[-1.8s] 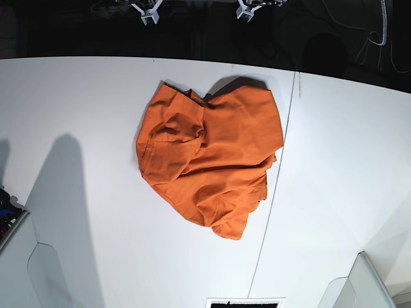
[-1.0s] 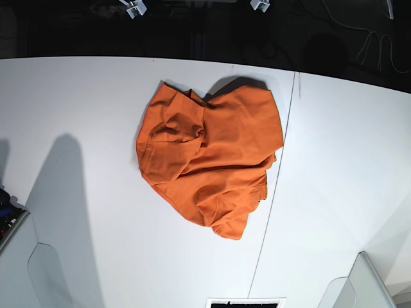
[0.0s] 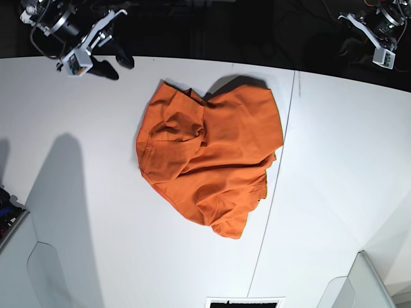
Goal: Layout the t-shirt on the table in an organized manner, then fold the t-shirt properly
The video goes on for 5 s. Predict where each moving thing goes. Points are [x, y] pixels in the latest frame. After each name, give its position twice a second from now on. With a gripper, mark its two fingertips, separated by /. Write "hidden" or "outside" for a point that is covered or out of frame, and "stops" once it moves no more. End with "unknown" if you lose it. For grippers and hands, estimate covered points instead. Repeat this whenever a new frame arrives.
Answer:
orange t-shirt: [211, 155] [211, 155] [211, 155] [210, 155] [223, 170] [212, 162] [192, 144] [182, 137] stops
robot's left gripper: [346, 62]/[331, 55] [355, 139]/[336, 126] [303, 154]/[284, 141] [279, 154]/[263, 140] [279, 169]/[278, 169] [294, 188]/[294, 188] [213, 132]/[201, 102] [290, 176]/[271, 158] [253, 151]/[235, 136] [282, 211]/[261, 197] [265, 189]/[244, 178]
robot's right gripper: [129, 64]/[116, 73] [145, 158]/[123, 163] [162, 184]/[141, 185] [159, 186]/[152, 186] [148, 197]/[147, 198] [96, 175]/[95, 175] [53, 139]/[52, 139] [53, 140]/[52, 140] [60, 143]/[59, 143] stops

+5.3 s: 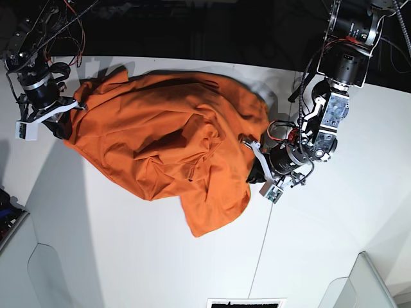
orange t-shirt: [179, 138] [185, 149] [191, 160] [196, 168] [196, 160] [196, 152] [191, 141] [182, 129] [179, 133] [179, 158] [183, 165]
robot's left gripper: [244, 179]/[242, 178] [311, 239]/[310, 238] [330, 220]/[315, 212] [343, 227]/[329, 221] [313, 217]/[298, 210] [283, 173]/[275, 165] [287, 147]/[279, 136] [305, 181]/[295, 173] [297, 179]/[288, 173] [296, 177]/[287, 171] [314, 214]/[304, 209]
robot's right gripper: [64, 141]/[63, 141] [58, 144]/[57, 144] [54, 148]/[38, 143] [47, 158]/[33, 152] [125, 219]/[108, 218] [153, 188]/[136, 192] [145, 166]/[126, 172] [154, 182]/[136, 188] [147, 194]/[146, 194] [134, 265]/[104, 270] [98, 207]/[85, 207]

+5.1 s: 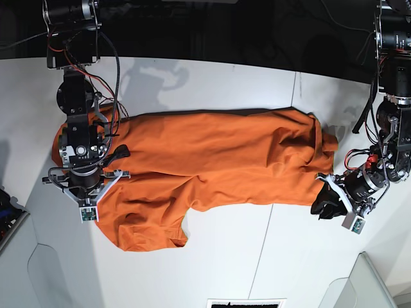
orange t-shirt: [184, 166] [181, 167] [179, 159] [179, 153] [179, 152] [179, 152] [179, 151] [179, 150] [179, 149] [180, 153] [182, 159]
robot's left gripper: [317, 220]/[307, 215] [303, 193]/[293, 190] [323, 195]/[312, 192] [324, 225]/[314, 220] [327, 159]/[317, 151] [314, 137]/[303, 130] [312, 136]/[311, 136] [322, 144]/[321, 144] [320, 144]/[319, 143] [330, 145]/[329, 144] [346, 190]/[345, 188]
robot's right gripper: [87, 207]/[86, 207] [94, 161]/[94, 161] [79, 126]/[79, 126] [76, 143]/[76, 143] [56, 128]/[50, 127] [57, 122]/[52, 121] [58, 112]/[56, 112] [56, 89]/[44, 86] [95, 88]/[80, 85] [84, 100]/[83, 100] [53, 114]/[53, 114]

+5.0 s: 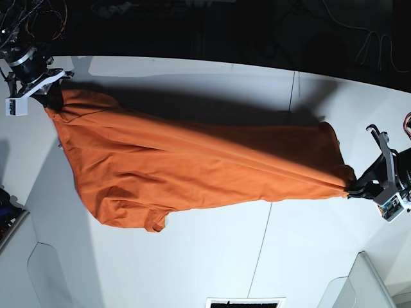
orange t-shirt: [182, 159] [180, 159] [178, 159] [177, 158] [177, 158] [178, 155] [181, 145] [183, 137] [183, 137] [182, 137] [179, 142]
robot's left gripper: [346, 190]/[345, 188] [331, 190]/[330, 189] [331, 167]/[320, 156] [313, 133]/[301, 123] [310, 154]/[296, 144] [315, 144]/[314, 144] [304, 65]/[304, 64] [314, 87]/[306, 70] [340, 158]/[328, 145] [328, 153]/[319, 150] [303, 192]/[293, 187]
robot's right gripper: [53, 114]/[53, 114] [53, 118]/[52, 118] [54, 117]/[53, 117] [54, 117]/[53, 117] [54, 117]/[53, 117] [52, 114]/[51, 114] [49, 115]/[49, 115] [49, 134]/[39, 132] [58, 182]/[53, 180] [114, 195]/[114, 195] [86, 186]/[86, 186]

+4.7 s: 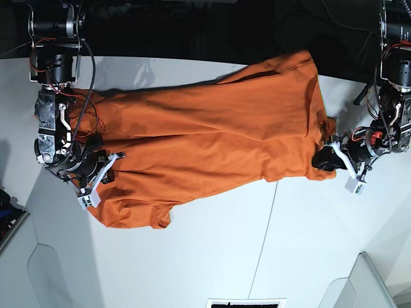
orange t-shirt: [182, 137] [176, 145] [175, 146] [175, 146] [171, 145] [154, 146] [147, 150] [147, 150] [147, 150] [150, 140] [150, 139]
robot's left gripper: [319, 160]/[309, 156] [305, 213]/[295, 208] [305, 225]/[301, 223] [262, 138]/[260, 134] [269, 94]/[267, 91] [291, 69]/[290, 67] [285, 154]/[283, 150] [263, 204]/[261, 202] [250, 181]/[247, 179] [276, 201]/[273, 199] [278, 204]/[275, 201]
robot's right gripper: [110, 186]/[110, 186] [74, 185]/[74, 185] [67, 199]/[66, 199] [151, 212]/[151, 212] [142, 192]/[142, 192] [113, 197]/[113, 197] [115, 221]/[115, 221] [126, 143]/[126, 143] [125, 115]/[125, 115] [106, 89]/[105, 89] [104, 100]/[103, 100]

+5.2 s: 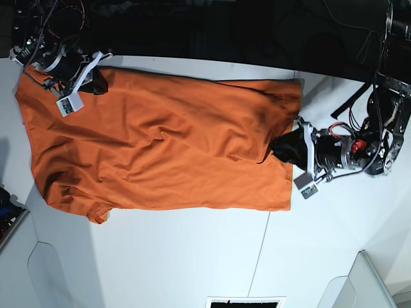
orange t-shirt: [150, 138] [150, 138] [149, 138] [146, 137] [141, 137] [141, 137] [148, 137] [148, 137] [149, 138] [152, 138] [157, 139]
robot's left gripper: [273, 162]/[267, 153] [274, 144]/[266, 132] [269, 118]/[261, 106] [257, 93]/[250, 81] [260, 71]/[253, 59] [262, 71]/[255, 60] [306, 130]/[296, 119] [265, 160]/[255, 148] [238, 174]/[231, 167] [267, 161]/[265, 160] [295, 174]/[294, 173]
robot's right gripper: [104, 100]/[103, 100] [103, 125]/[103, 125] [188, 203]/[188, 203] [234, 191]/[234, 191] [196, 204]/[196, 204] [189, 244]/[188, 244] [135, 220]/[135, 220] [115, 155]/[115, 155] [114, 136]/[114, 136] [115, 123]/[115, 123] [114, 128]/[114, 128]

